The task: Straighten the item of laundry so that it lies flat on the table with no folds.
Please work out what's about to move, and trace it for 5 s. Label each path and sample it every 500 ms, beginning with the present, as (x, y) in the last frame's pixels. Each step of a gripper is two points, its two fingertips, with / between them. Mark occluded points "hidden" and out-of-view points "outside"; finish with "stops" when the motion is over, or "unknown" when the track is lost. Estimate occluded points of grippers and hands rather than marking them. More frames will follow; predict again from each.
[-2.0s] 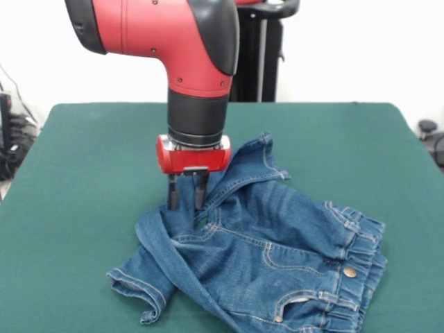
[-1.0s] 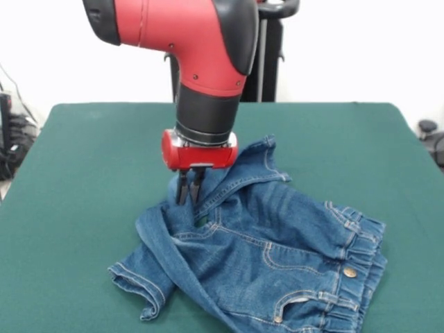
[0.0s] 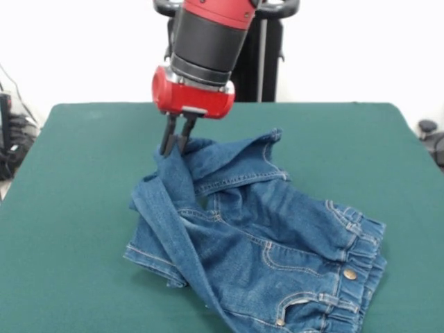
blue denim jeans: (253, 238) (246, 237) (245, 240) (251, 243) (257, 239) (252, 227) (248, 214) (255, 205) (263, 202) (266, 177) (243, 177)
gripper: (169, 155)/(169, 155) (152, 166)/(152, 166) (156, 175)/(156, 175) (188, 169)/(188, 169) (215, 145)/(215, 145) (187, 116)/(187, 116) (179, 88)/(179, 88) (219, 71)/(219, 71) (242, 63)/(242, 63) (229, 14)/(229, 14) outside

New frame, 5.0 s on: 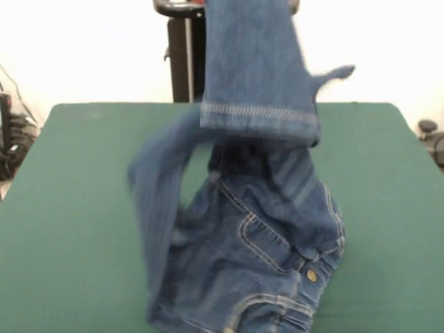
blue denim jeans: (243, 177) (257, 189) (272, 187) (271, 193) (261, 212) (253, 225) (248, 235) (244, 242) (239, 243) (241, 243) (243, 243)
gripper: outside outside outside outside (292, 51)/(292, 51) (267, 83)/(267, 83) (255, 104)/(255, 104) (214, 119)/(214, 119) (182, 124)/(182, 124) (202, 122)/(202, 122) (222, 121)/(222, 121)

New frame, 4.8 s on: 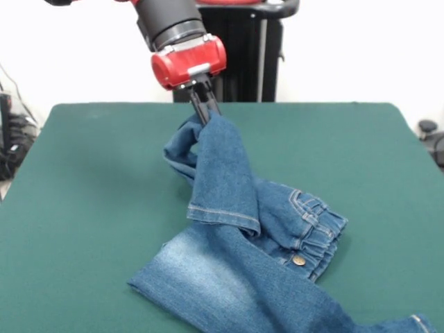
gripper: (217, 121)/(217, 121) (223, 119)/(223, 119) (211, 119)/(211, 119) (187, 118)/(187, 118) (178, 118)/(178, 118) (182, 115)/(164, 124) (190, 103)/(171, 114) (194, 96)/(174, 107) (225, 116)/(206, 126) (240, 129)/(221, 139) (224, 148)/(206, 158)

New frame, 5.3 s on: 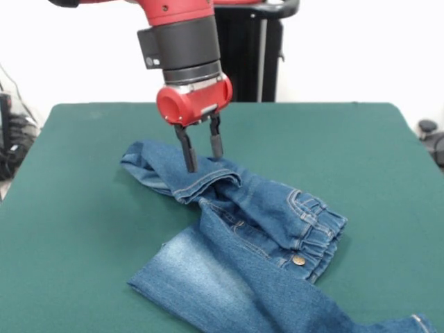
blue denim jeans: (237, 245) (237, 245) (237, 245) (237, 245) (237, 245) (237, 245) (237, 245) (236, 245) (235, 243) (233, 240) (230, 238)
gripper: (219, 157)/(201, 168) (216, 160)/(199, 170) (211, 153)/(194, 164) (202, 152)/(184, 162) (211, 159)/(194, 170) (221, 169)/(204, 180) (215, 176)/(209, 180) (207, 175)/(207, 175) (178, 154)/(178, 154) (143, 135)/(143, 135) (125, 131)/(125, 131)

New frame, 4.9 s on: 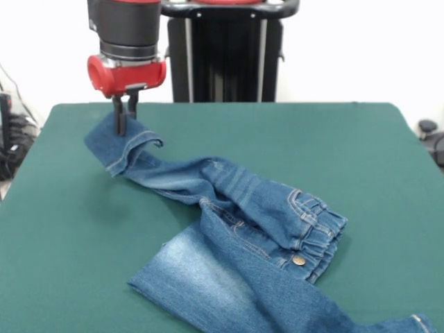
gripper: (130, 132)/(130, 132) (119, 127)/(119, 127) (110, 126)/(110, 126) (106, 135)/(106, 135) (117, 149)/(117, 149) (130, 145)/(130, 145) (122, 136)/(122, 136) (103, 129)/(103, 129) (100, 122)/(100, 122) (106, 115)/(106, 115) (110, 108)/(110, 108)

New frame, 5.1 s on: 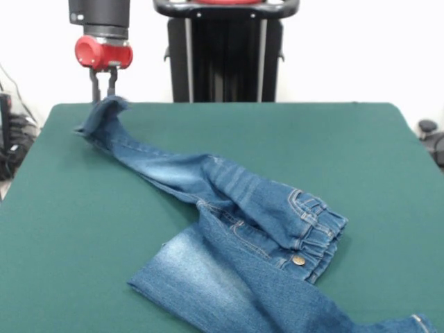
gripper: (111, 108)/(108, 108) (106, 104)/(89, 104) (110, 99)/(94, 99) (105, 77)/(85, 77) (130, 81)/(110, 81) (164, 94)/(147, 97) (181, 108)/(165, 113) (182, 115)/(167, 120) (172, 116)/(157, 121) (147, 121)/(132, 123) (132, 126)/(118, 129)

